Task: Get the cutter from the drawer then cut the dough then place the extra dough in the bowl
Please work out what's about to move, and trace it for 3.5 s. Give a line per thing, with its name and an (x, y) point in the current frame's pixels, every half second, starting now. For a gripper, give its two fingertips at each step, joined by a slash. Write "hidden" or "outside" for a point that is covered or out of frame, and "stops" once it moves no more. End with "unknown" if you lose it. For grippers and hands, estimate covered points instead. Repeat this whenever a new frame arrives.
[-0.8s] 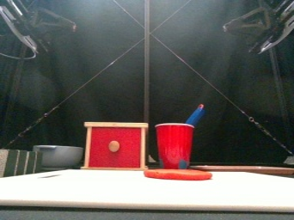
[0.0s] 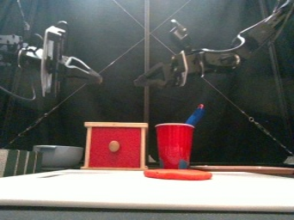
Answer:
robot's left gripper: (97, 85)/(97, 85) (102, 115)/(104, 112) (94, 141)/(111, 117) (102, 149)/(118, 128) (102, 152)/(118, 131) (104, 150)/(116, 135) (99, 150)/(113, 133) (98, 151)/(113, 133)
robot's right gripper: (129, 86)/(129, 86) (107, 113)/(107, 113) (106, 122)/(106, 122) stops

